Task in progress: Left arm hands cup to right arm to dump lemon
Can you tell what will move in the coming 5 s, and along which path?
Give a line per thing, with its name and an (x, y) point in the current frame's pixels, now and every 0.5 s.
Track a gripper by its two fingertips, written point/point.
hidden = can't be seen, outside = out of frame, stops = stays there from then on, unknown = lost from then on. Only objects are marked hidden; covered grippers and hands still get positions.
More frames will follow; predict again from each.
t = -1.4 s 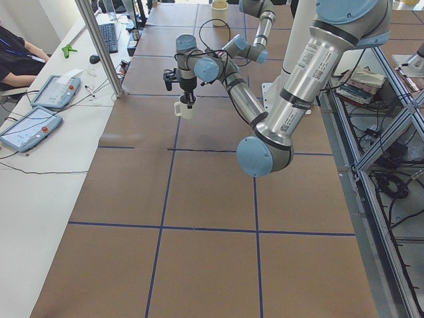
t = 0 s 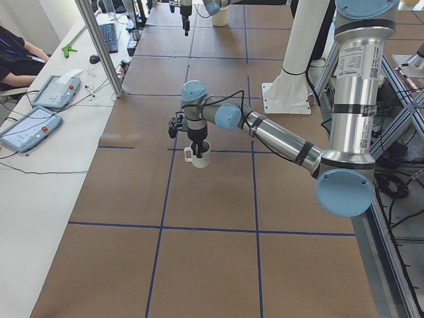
white mug: (199, 154) (201, 162) (202, 169) (203, 176) (202, 176) (202, 177) (201, 178) (201, 178) hidden hidden hidden
robot's left gripper: (199, 157)/(199, 156) (198, 178)/(198, 177) (198, 183)/(198, 182) (203, 179)/(203, 178) (203, 179)/(203, 178) (200, 179)/(200, 178) (195, 183)/(199, 168) (187, 198)/(195, 180) (188, 217)/(195, 195) (202, 228)/(208, 204) (206, 225)/(211, 201)
robot's right gripper: (186, 36)/(184, 29) (188, 17)/(186, 13) (193, 14)/(190, 9) (195, 14)/(192, 9) (195, 14)/(192, 9) (195, 14)/(193, 10) (196, 14)/(194, 9) (200, 12)/(197, 7) (206, 9)/(203, 4) (212, 2)/outside (214, 2)/outside

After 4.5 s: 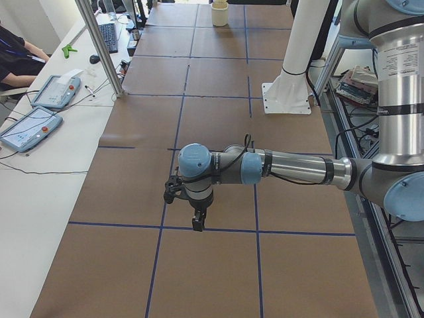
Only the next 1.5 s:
robot's left gripper: (201, 227)/(207, 204) (206, 226)/(211, 202) (213, 230)/(216, 205) (216, 232)/(219, 207)

